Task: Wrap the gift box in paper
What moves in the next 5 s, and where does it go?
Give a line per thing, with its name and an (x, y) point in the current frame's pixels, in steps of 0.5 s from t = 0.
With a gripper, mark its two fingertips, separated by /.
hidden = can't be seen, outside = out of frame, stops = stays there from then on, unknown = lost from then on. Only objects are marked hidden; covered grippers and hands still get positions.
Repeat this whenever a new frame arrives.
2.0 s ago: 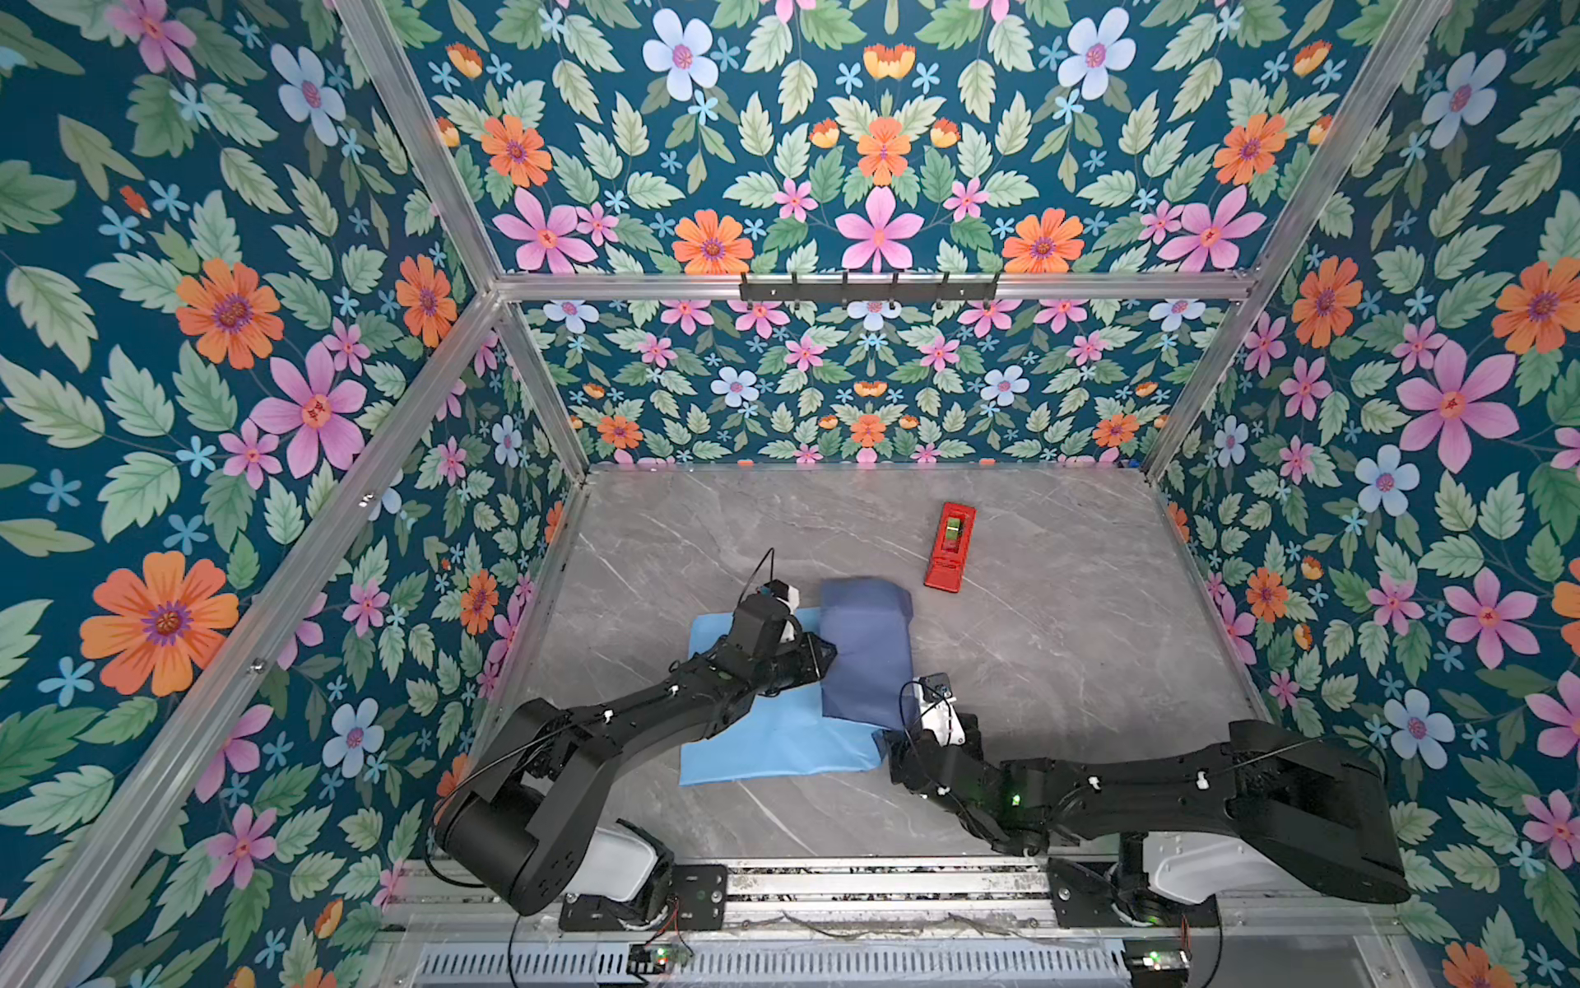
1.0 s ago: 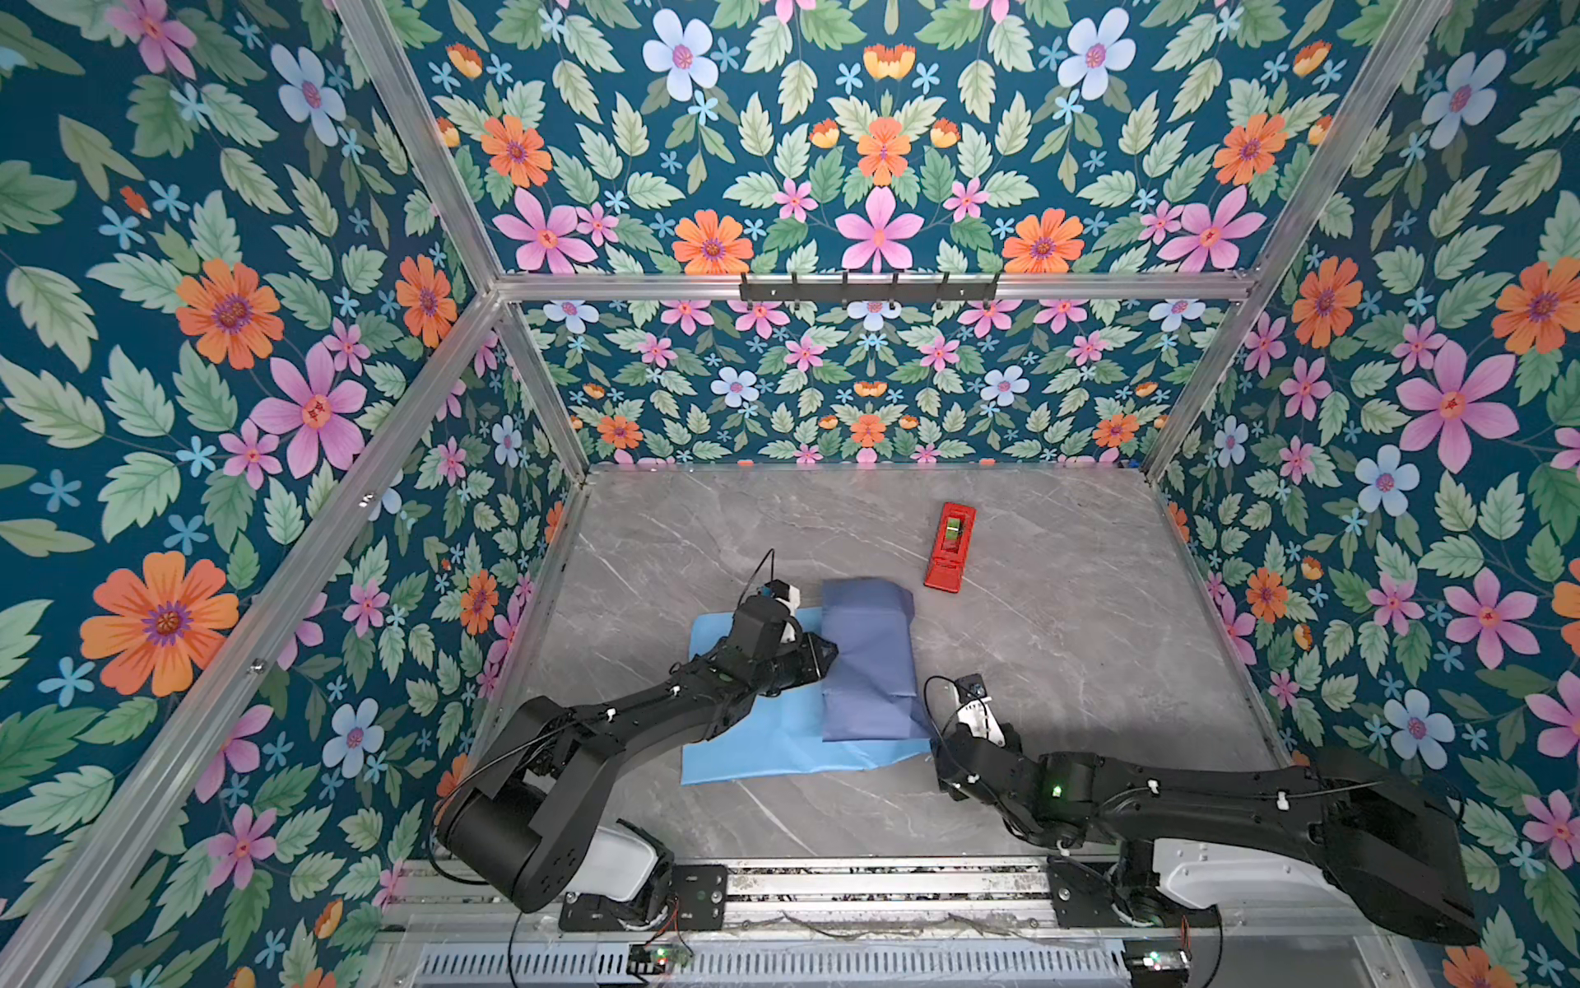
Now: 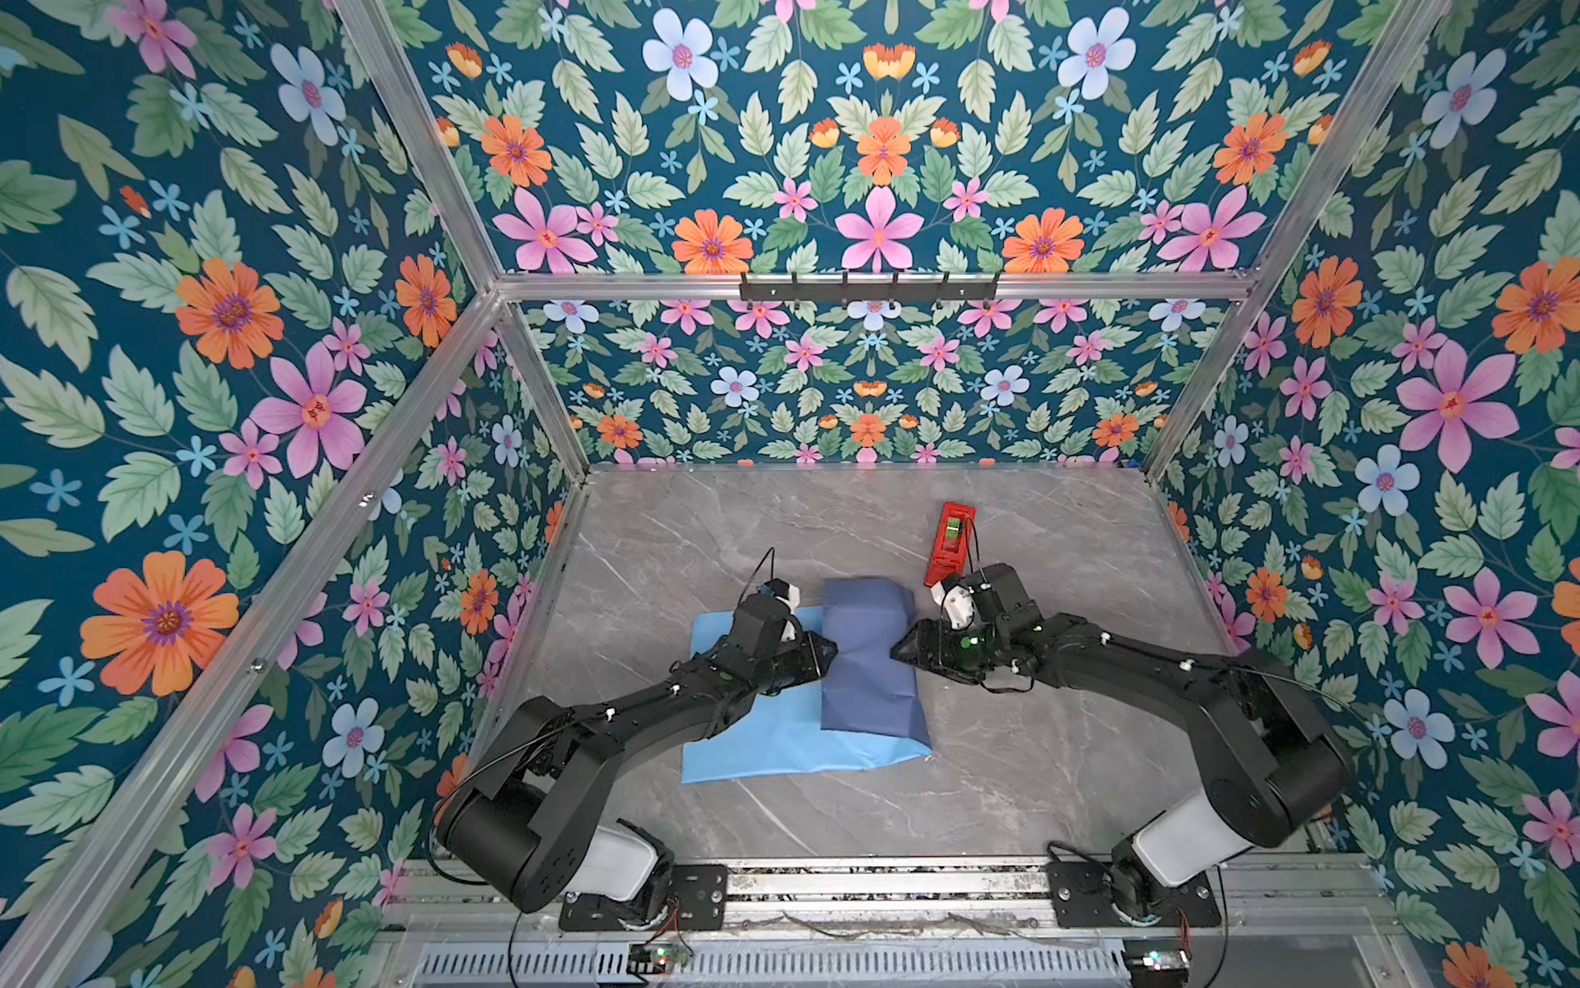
robot's left gripper: (822, 658)/(834, 655) (811, 664)/(846, 653) (806, 667)/(842, 653) (811, 664)/(832, 656) (809, 672)/(827, 665) (809, 691)/(824, 684) (819, 714)/(823, 712) (825, 722)/(826, 722) (826, 730)/(826, 730) (822, 733)/(830, 728) (801, 678)/(832, 663)

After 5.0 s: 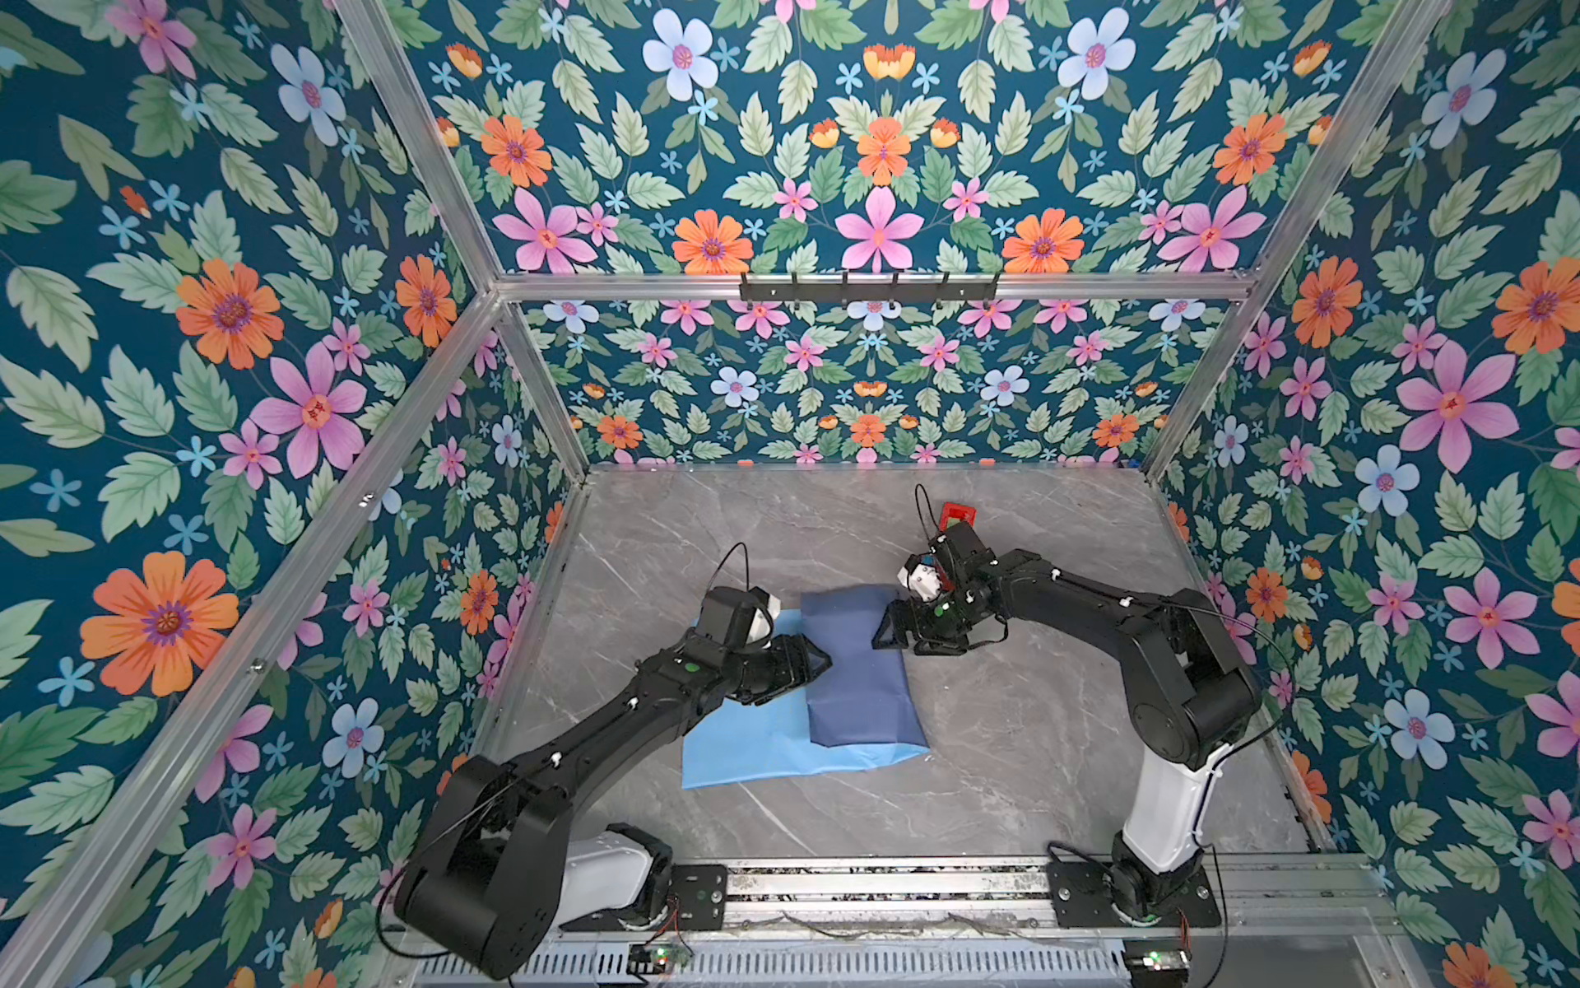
robot's left gripper: (801, 678)/(832, 663) (811, 676)/(839, 665) (815, 670)/(841, 660) (818, 671)/(833, 665) (831, 667)/(844, 662) (847, 664)/(859, 659) stops
robot's right gripper: (875, 645)/(914, 651) (875, 645)/(913, 651) (875, 644)/(913, 651) (878, 636)/(918, 642) (901, 624)/(942, 632) (917, 636)/(957, 649) (912, 643)/(949, 659) (910, 644)/(946, 656) (910, 644)/(946, 656) (911, 635)/(950, 646) (908, 649)/(946, 662)

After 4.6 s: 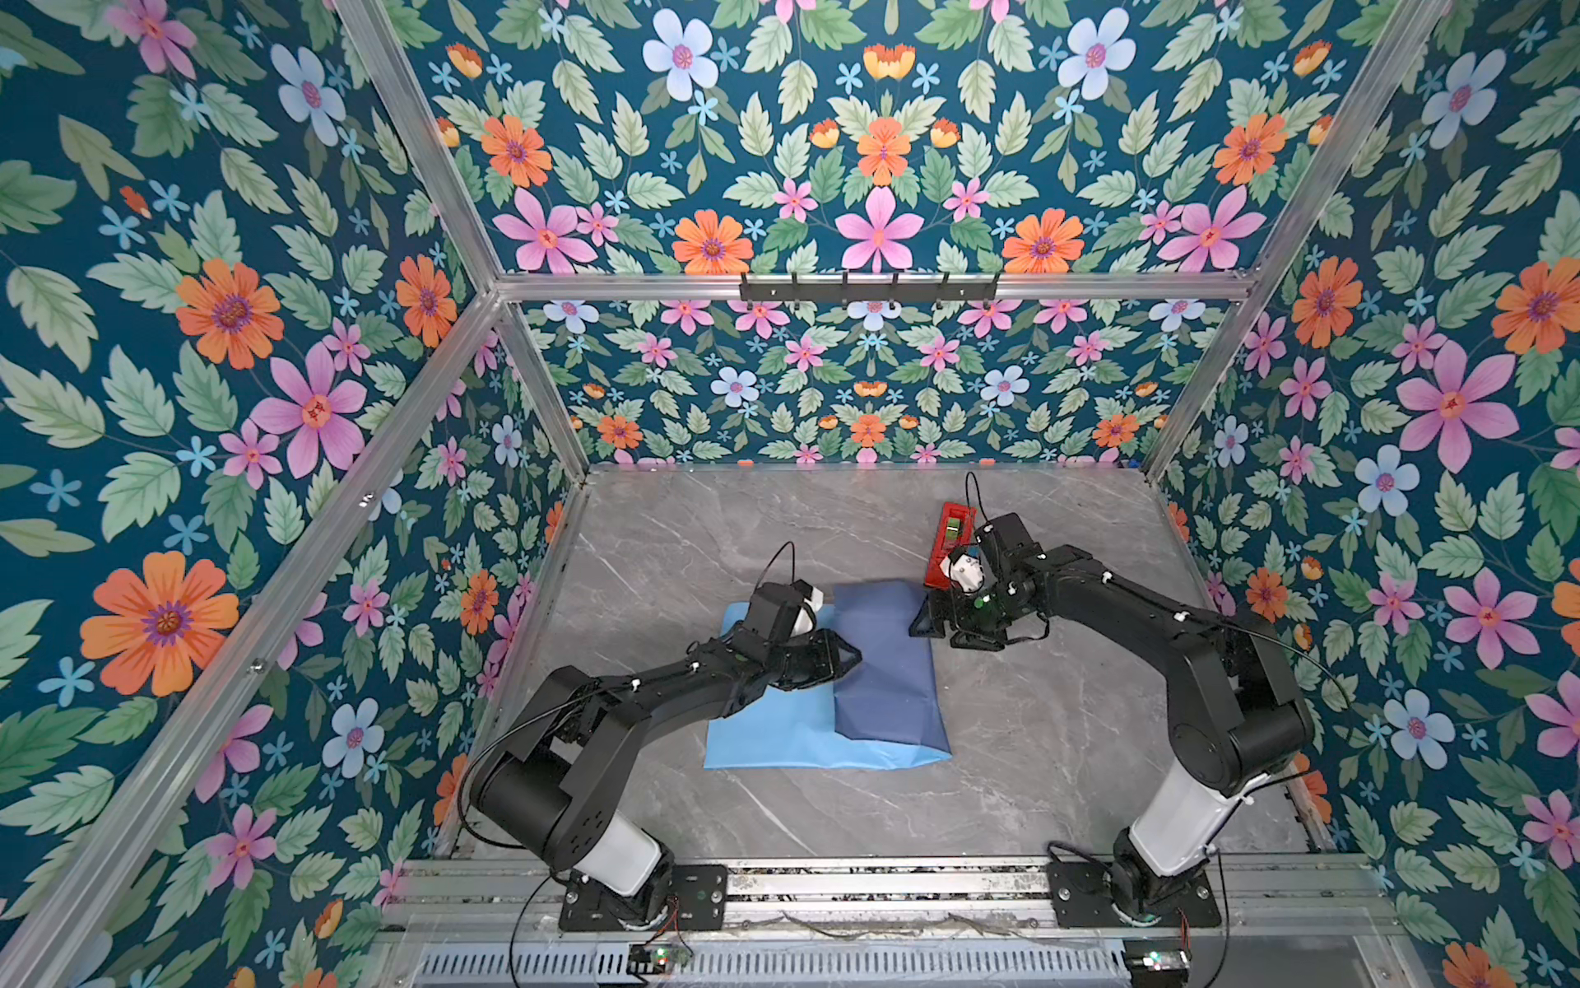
blue wrapping paper: (827, 677) (827, 677) (827, 677) (827, 677) (828, 677) (831, 677) (829, 676) (830, 674) (839, 674) (862, 672) (874, 674)
robot's left gripper: (844, 667)/(858, 661) (844, 666)/(859, 661) (829, 669)/(860, 658) (737, 668)/(778, 648) (702, 740)/(744, 711) (732, 731)/(770, 705) (737, 685)/(768, 668) (734, 663)/(755, 654) (750, 661)/(751, 661) (812, 648)/(813, 648) (859, 659)/(860, 660)

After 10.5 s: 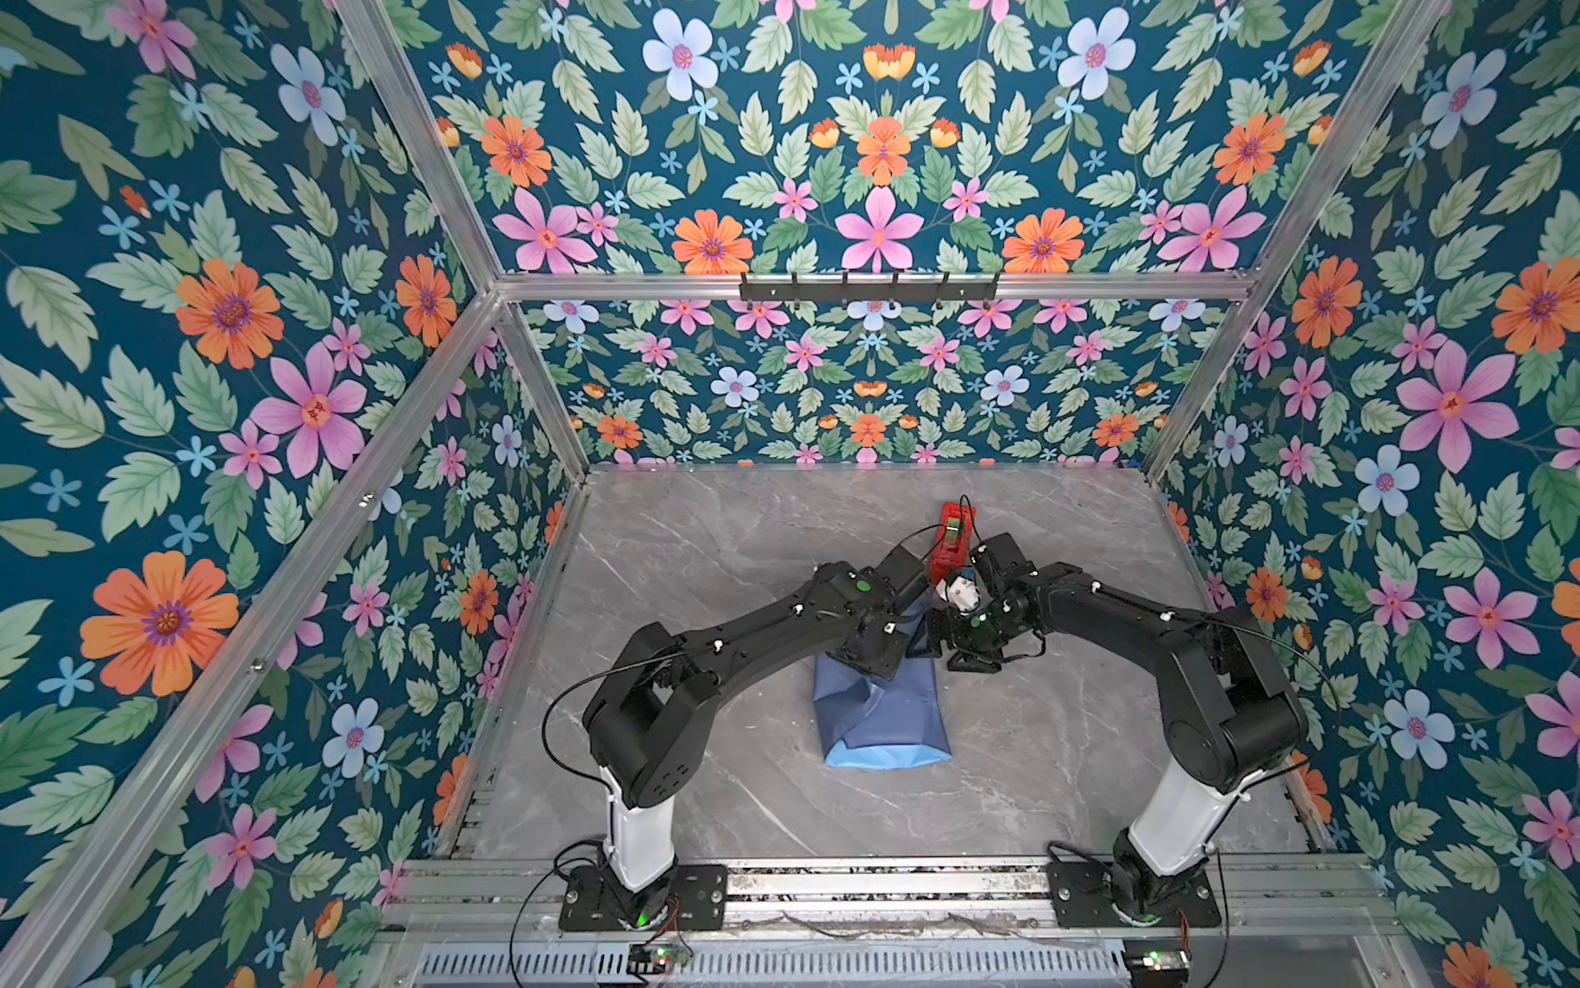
robot's left gripper: (874, 665)/(875, 665) (878, 665)/(879, 665) (876, 666)/(877, 666) (886, 661)/(887, 662) (902, 658)/(903, 658) (904, 659)/(904, 659) (901, 658)/(902, 659) (905, 653)/(905, 653) (907, 658)/(907, 658) (903, 658)/(922, 661) (912, 653)/(941, 658)
robot's right gripper: (909, 655)/(948, 668) (909, 655)/(948, 667) (916, 650)/(956, 666) (916, 658)/(955, 673) (915, 659)/(952, 675) (915, 658)/(952, 673) (919, 654)/(958, 671) (919, 660)/(956, 677) (918, 660)/(956, 677) (921, 659)/(958, 675) (940, 640)/(978, 660)

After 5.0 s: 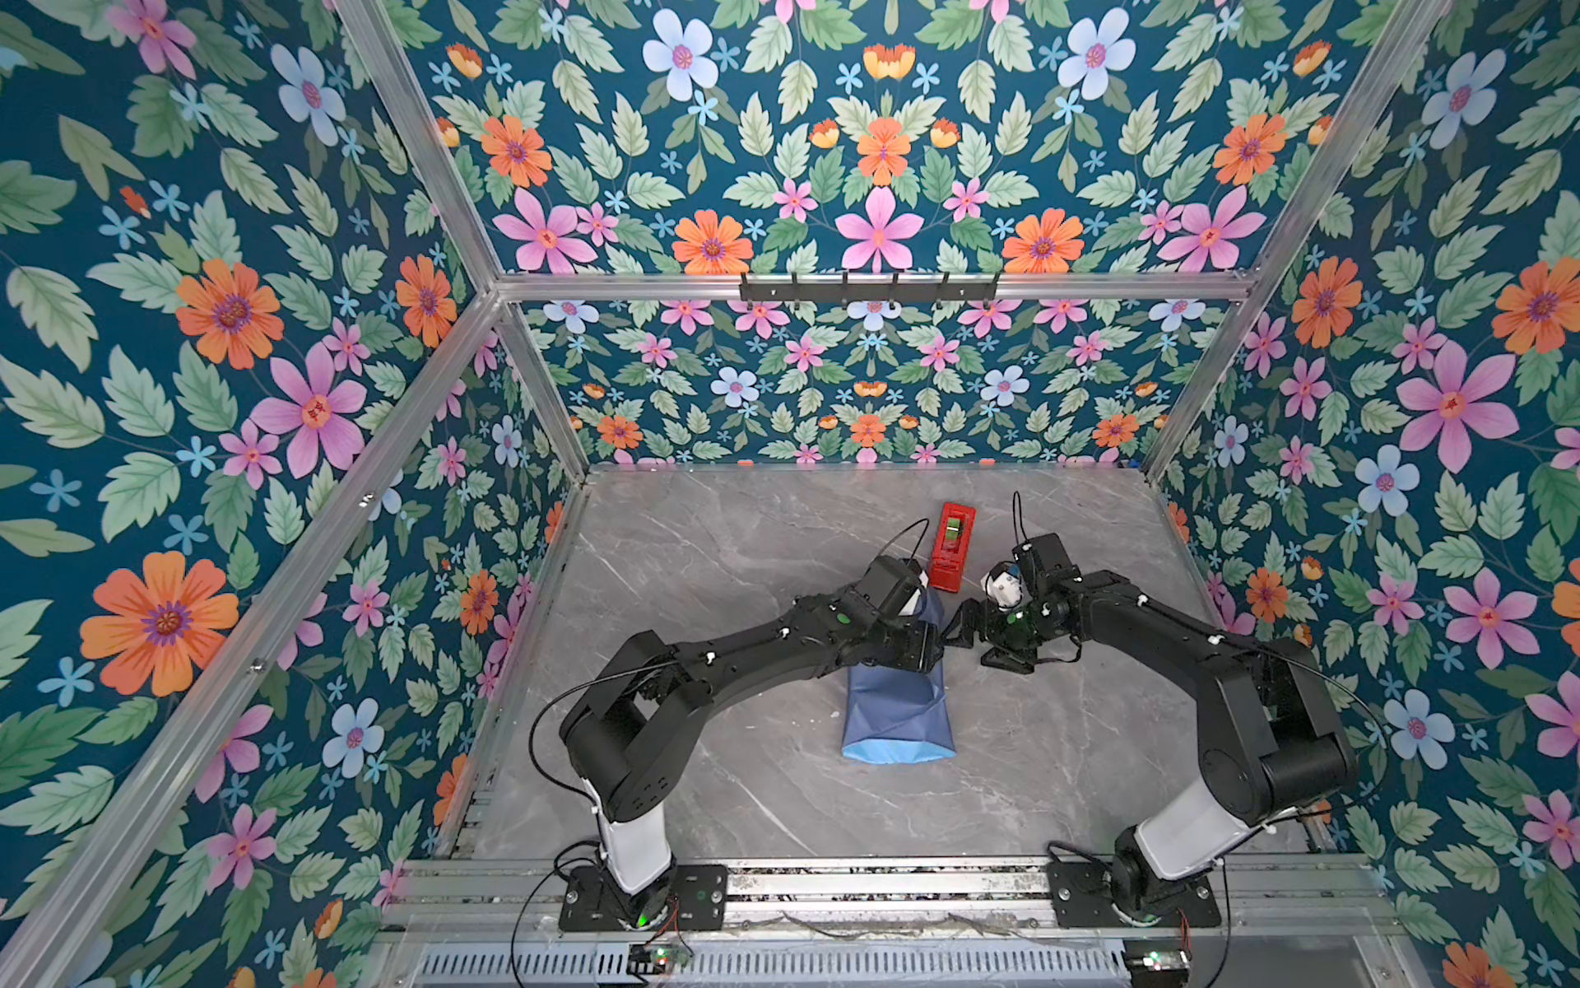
robot's left gripper: (912, 653)/(941, 658) (910, 652)/(949, 658) (910, 651)/(950, 657) (899, 646)/(942, 653) (827, 642)/(872, 642) (838, 657)/(883, 658) (839, 655)/(883, 658) (836, 652)/(881, 655) (823, 644)/(869, 642) (828, 638)/(872, 632) (843, 608)/(886, 599)
robot's right gripper: (940, 640)/(978, 660) (933, 613)/(970, 636) (918, 633)/(952, 655) (922, 648)/(953, 667) (922, 647)/(951, 665) (927, 636)/(960, 654) (914, 641)/(948, 650) (906, 647)/(929, 652) stops

